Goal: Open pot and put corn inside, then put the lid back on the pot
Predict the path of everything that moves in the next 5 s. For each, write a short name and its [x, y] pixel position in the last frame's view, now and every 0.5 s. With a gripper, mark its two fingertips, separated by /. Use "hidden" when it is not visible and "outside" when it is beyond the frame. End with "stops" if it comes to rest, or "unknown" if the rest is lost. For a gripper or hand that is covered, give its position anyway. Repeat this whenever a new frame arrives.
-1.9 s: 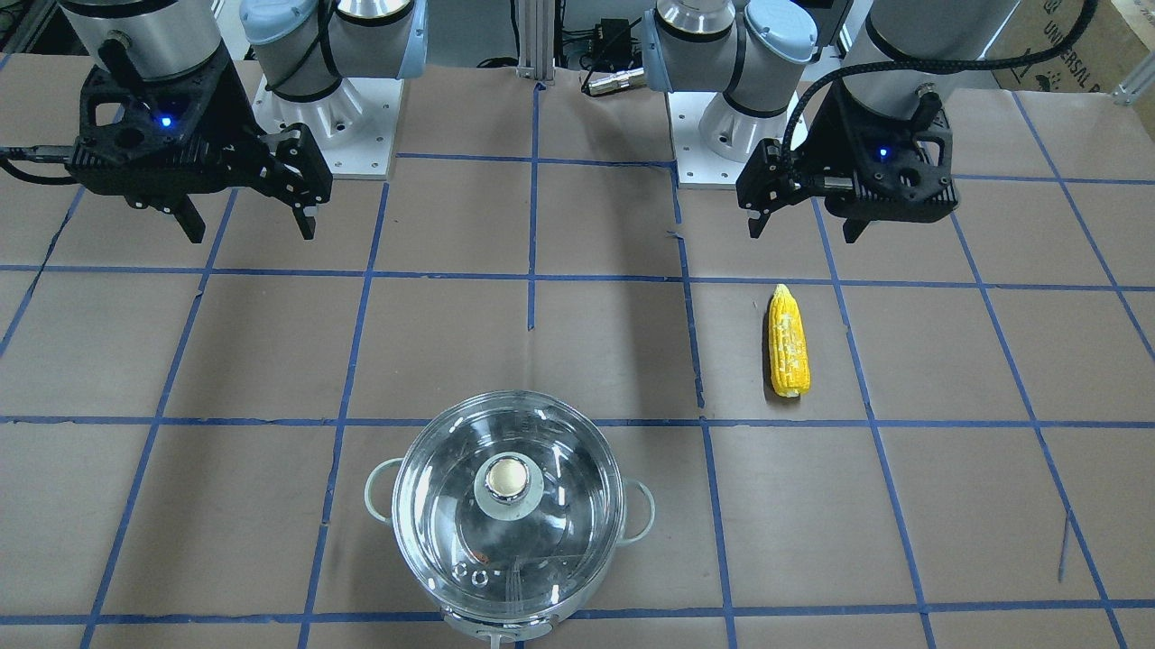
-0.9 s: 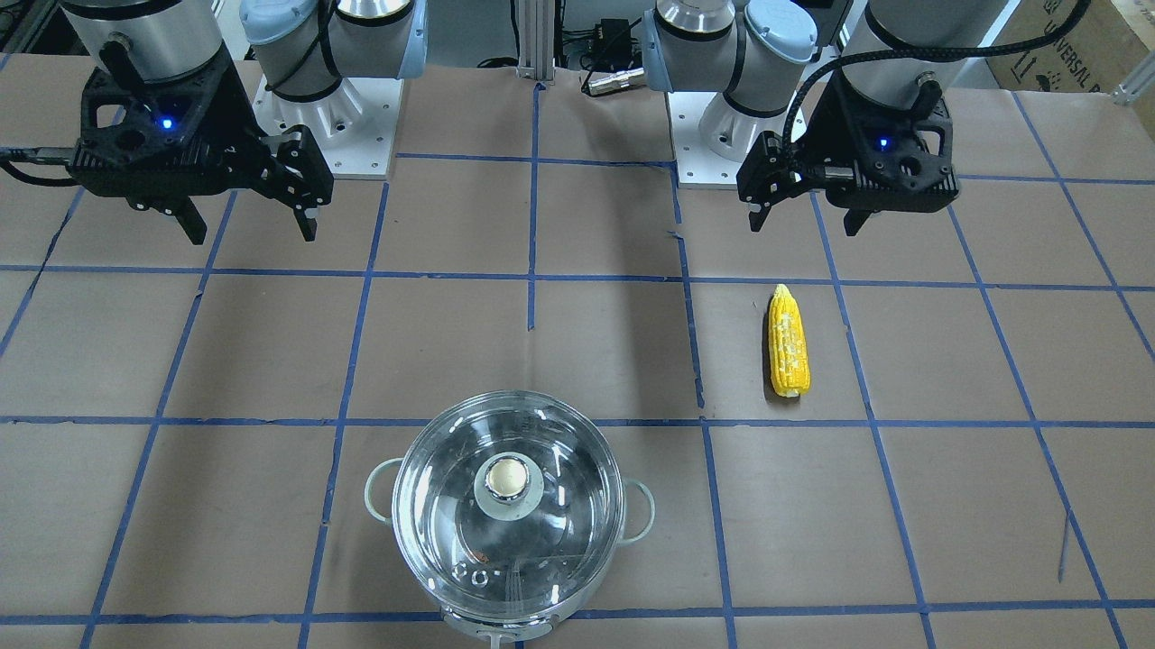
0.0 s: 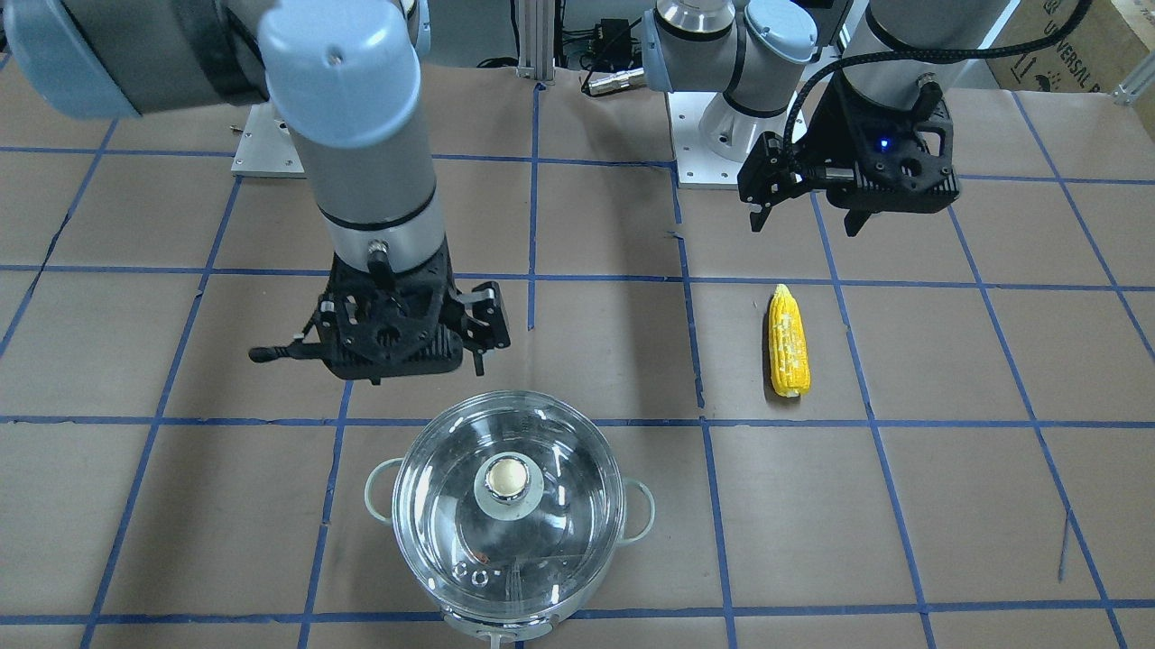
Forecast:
glass pot lid: [509, 503] [509, 503] [509, 503] [509, 503] [509, 503] [508, 504] [505, 508] [498, 509] [491, 510] [415, 495] [334, 479]
robot's left gripper: [844, 230]/[758, 227] [844, 230]/[758, 227] [844, 230]/[757, 226] [843, 230]/[757, 227] [843, 230]/[757, 226] [843, 230]/[757, 227] [844, 231]/[758, 227] [844, 231]/[758, 227] [846, 231]/[759, 227] [851, 267]/[770, 262] [849, 340]/[781, 331]
robot's right gripper: [475, 373]/[381, 380] [525, 449]/[436, 462] [545, 459]/[459, 476] [549, 469]/[465, 477] [550, 489]/[464, 493] [545, 503]/[467, 506] [537, 500]/[469, 503] [525, 495]/[480, 497] [517, 499]/[468, 501] [425, 493]/[366, 500] [314, 467]/[250, 474]

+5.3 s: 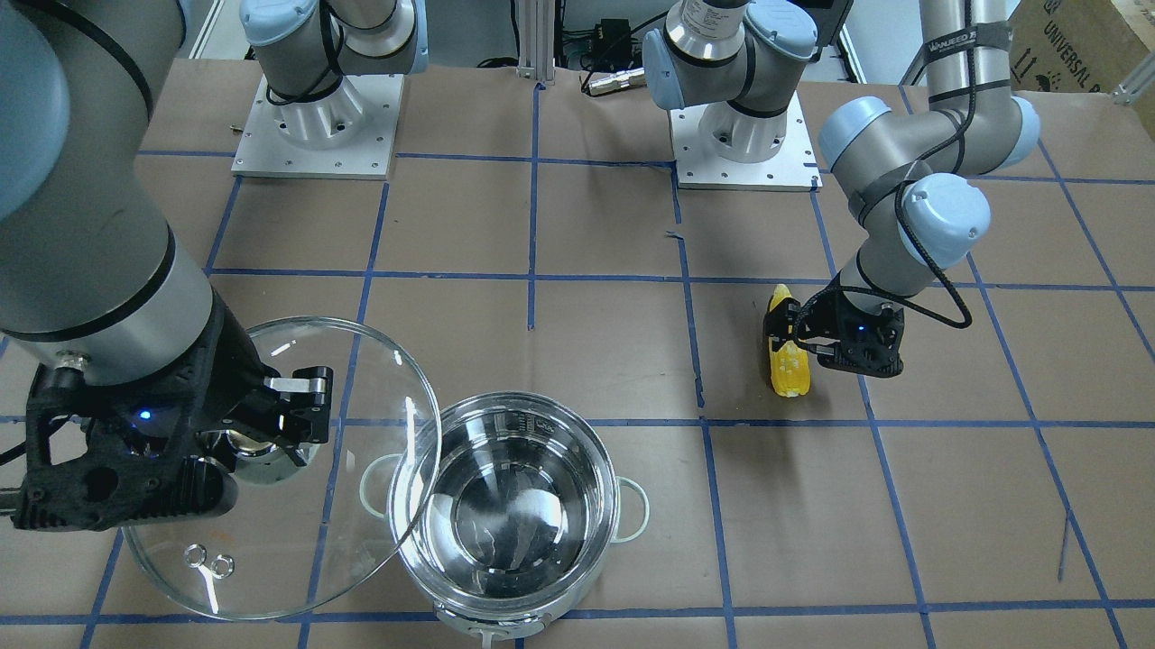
glass pot lid: [281, 469] [286, 469] [290, 469] [294, 469] [296, 468] [297, 467] [301, 467] [305, 467] [340, 477] [405, 495] [470, 514]
yellow corn cob: [787, 343] [788, 343] [792, 344] [793, 355] [712, 402] [630, 449] [586, 468] [550, 481] [532, 491] [532, 500] [532, 509]
robot's left gripper: [839, 356]/[778, 345] [820, 361]/[769, 352] [802, 358]/[778, 354] [813, 370]/[797, 368] [763, 419]/[744, 417] [644, 475]/[623, 472] [593, 501]/[573, 498] [554, 509]/[533, 507] [573, 511]/[509, 504] [650, 496]/[566, 490] [799, 391]/[715, 387]
robot's right gripper: [302, 458]/[237, 464] [306, 456]/[241, 462] [309, 457]/[245, 463] [312, 457]/[248, 463] [314, 457]/[250, 463] [316, 455]/[252, 461] [323, 454]/[259, 460] [326, 455]/[263, 461] [326, 455]/[263, 461] [345, 464]/[282, 469] [490, 505]/[437, 510]

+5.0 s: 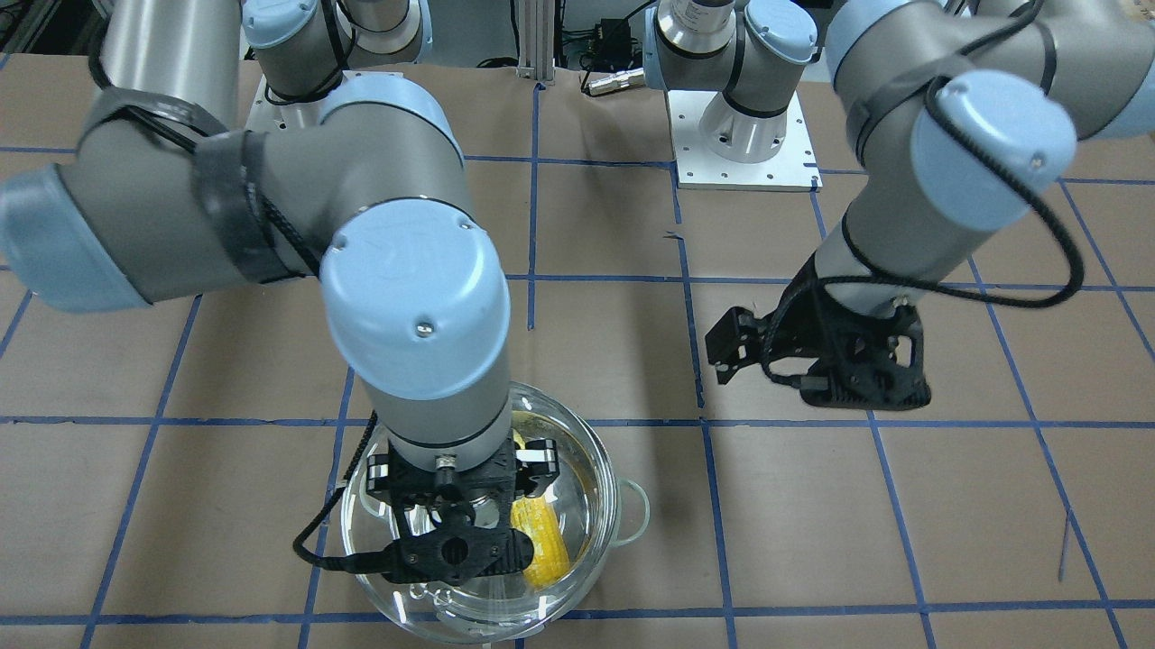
glass pot lid: [475, 516] [488, 510] [502, 505] stops
robot's left gripper: [807, 380]/[723, 377] [863, 282]/[773, 282] [862, 255]/[770, 254] [863, 237]/[772, 236] stops
robot's right gripper: [498, 505]/[445, 510] [524, 498]/[477, 501] [524, 498]/[478, 501] [526, 500]/[480, 503] [526, 502]/[480, 505] [526, 501]/[480, 505] [525, 498]/[479, 501] [523, 495]/[478, 499] [524, 495]/[479, 498] [524, 496]/[480, 500] [520, 503]/[468, 506]

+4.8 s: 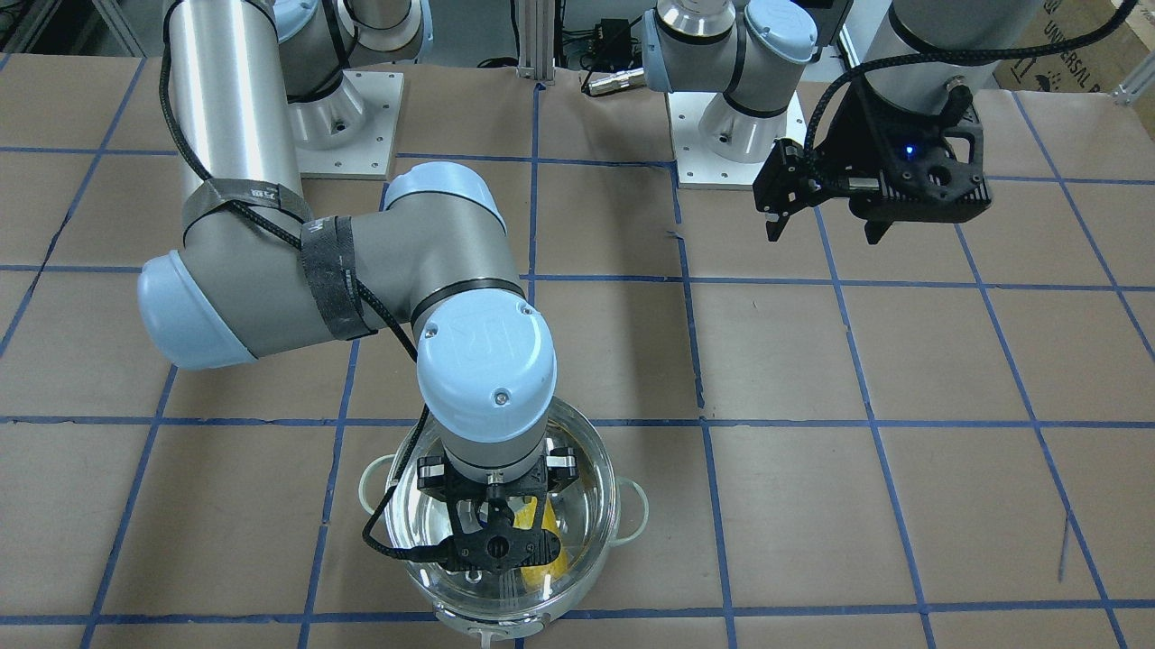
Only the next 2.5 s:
robot's right gripper: [524, 498]/[479, 501] [518, 512]/[426, 516] [445, 454]/[337, 456] [321, 338]/[214, 325] [292, 287]/[183, 283] [323, 231]/[227, 228]

